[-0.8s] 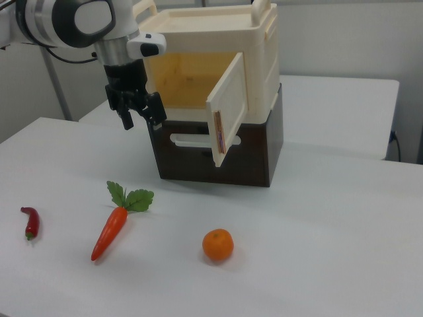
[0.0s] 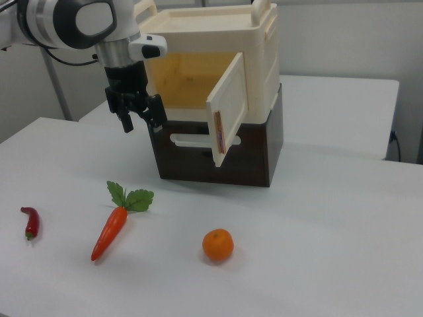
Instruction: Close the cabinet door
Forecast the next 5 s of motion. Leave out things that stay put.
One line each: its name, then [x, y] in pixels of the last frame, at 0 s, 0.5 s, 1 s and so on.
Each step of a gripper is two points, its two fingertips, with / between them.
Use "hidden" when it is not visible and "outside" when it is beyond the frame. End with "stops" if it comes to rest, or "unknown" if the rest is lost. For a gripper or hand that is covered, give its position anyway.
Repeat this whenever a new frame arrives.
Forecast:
cream cabinet door: [227, 108] [227, 108] [227, 108] [224, 107] [214, 104] [204, 101] [196, 96] [197, 89] [198, 82] stops
gripper: [157, 141]/[131, 132] [147, 148]/[131, 144] [154, 159]/[149, 158] [202, 168]/[196, 168] [252, 155]/[245, 158] [247, 143]/[242, 146] [213, 131]/[212, 131] [178, 121]/[178, 121] [165, 113]/[164, 113] [172, 101]/[172, 101] [171, 92]/[171, 92]

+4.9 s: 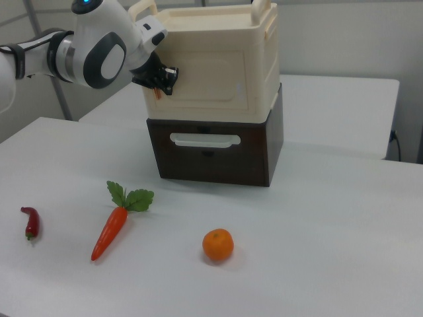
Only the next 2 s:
gripper: [171, 92]/[171, 92] [170, 98]/[170, 98] [147, 130]/[147, 130] [143, 146]/[132, 142] [146, 146]/[120, 136]

